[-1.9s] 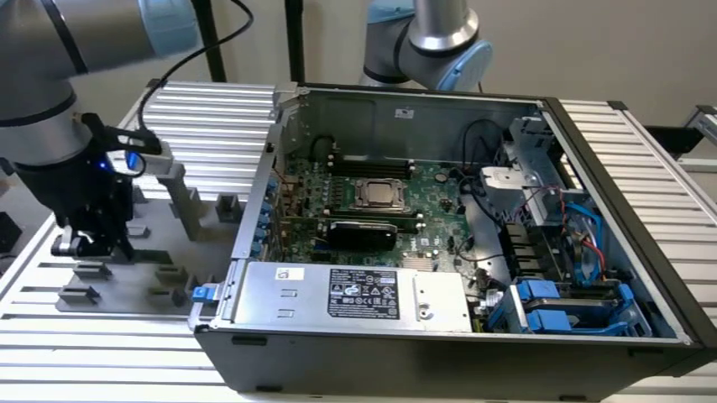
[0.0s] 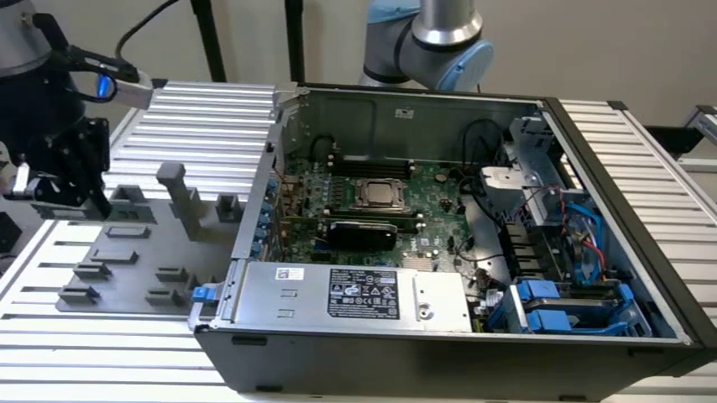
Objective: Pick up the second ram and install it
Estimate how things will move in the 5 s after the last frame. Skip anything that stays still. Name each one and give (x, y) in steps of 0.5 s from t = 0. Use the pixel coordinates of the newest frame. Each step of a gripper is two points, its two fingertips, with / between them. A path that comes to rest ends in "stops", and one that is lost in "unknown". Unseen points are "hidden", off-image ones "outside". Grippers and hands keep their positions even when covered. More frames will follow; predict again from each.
green RAM stick: (93, 212) (92, 199) (98, 186) (106, 174) (117, 167) (128, 162) (139, 157) (152, 155) (169, 153) (180, 150) (192, 146)
gripper: (101, 214)/(101, 214) (99, 201)/(99, 201) (105, 187)/(105, 187) (115, 175)/(115, 175) (127, 167)/(127, 167) (137, 162)/(137, 162) (147, 158)/(147, 158) (161, 156)/(161, 156) (177, 154)/(177, 154) (189, 151)/(189, 151) (200, 147)/(200, 147)

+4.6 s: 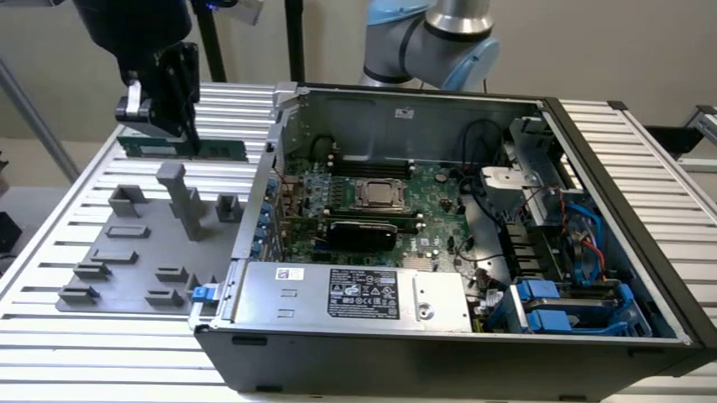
green RAM stick: (183, 149) (194, 145) (207, 142) (222, 139) (237, 136) (254, 133) (276, 131) (296, 131) (315, 131) (334, 133) (352, 135)
gripper: (191, 150)/(191, 150) (202, 147)/(202, 147) (214, 144)/(214, 144) (227, 141)/(227, 141) (242, 138)/(242, 138) (262, 135)/(262, 135) (282, 133)/(282, 133) (302, 133)/(302, 133) (322, 133)/(322, 133) (340, 135)/(340, 135) (359, 137)/(359, 137)

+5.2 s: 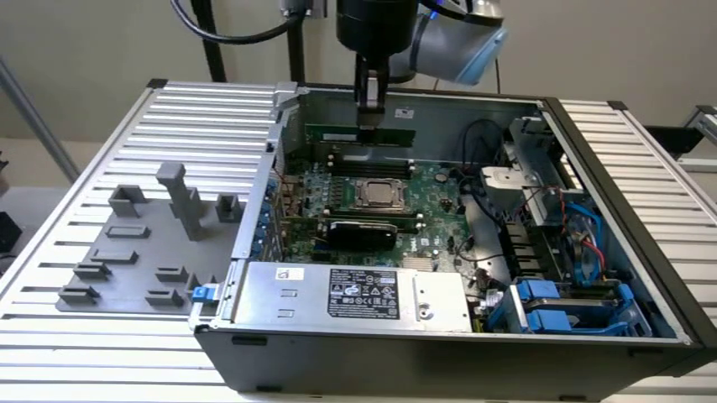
green RAM stick: (360, 135) (372, 139) (379, 143) (382, 146) (382, 148) (382, 149) (382, 149) (381, 152) (381, 156) (380, 159) (379, 163)
gripper: (365, 138)/(365, 138) (378, 141)/(378, 141) (385, 145)/(385, 145) (386, 148)/(386, 148) (386, 151)/(386, 151) (386, 151)/(386, 151) (386, 151)/(386, 151) (386, 151)/(386, 151) (386, 155)/(386, 155) (385, 160)/(385, 160) (384, 165)/(384, 165)

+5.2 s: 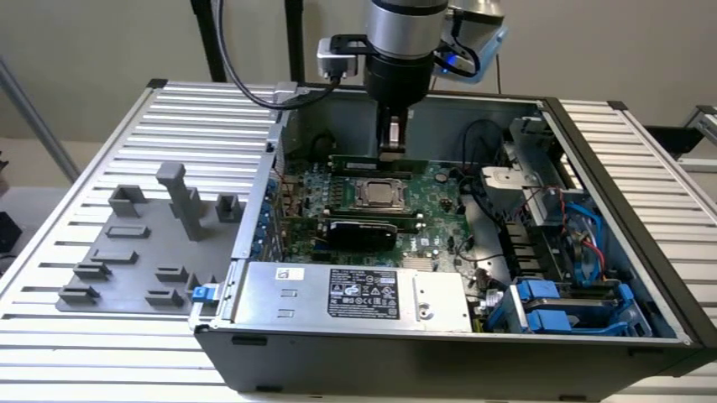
green RAM stick: (379, 165) (378, 169) (378, 174) (377, 178) (376, 182) (376, 186) (375, 191) (375, 195) (374, 200) (374, 204) (374, 206)
gripper: (383, 167)/(383, 167) (383, 171)/(383, 171) (382, 176)/(382, 176) (381, 181)/(381, 181) (380, 185)/(380, 185) (380, 190)/(380, 190) (379, 194)/(379, 194) (378, 198)/(378, 198) (378, 202)/(378, 202) stops

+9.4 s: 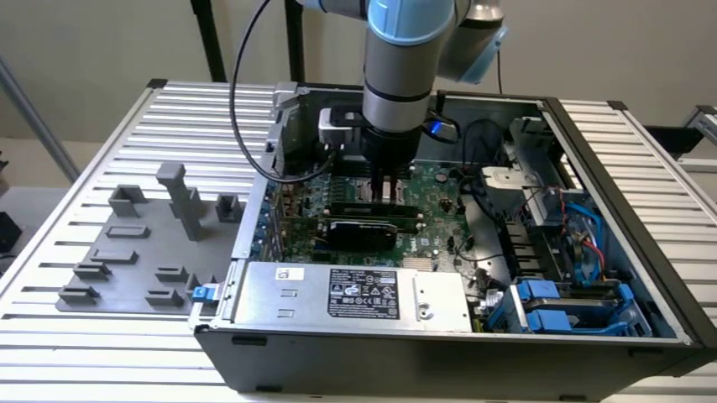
gripper: (378, 211)/(378, 211) (378, 212)/(378, 212) (378, 186)/(379, 228) (379, 180)/(380, 222) (379, 199)/(379, 203) (379, 201)/(379, 201) stops

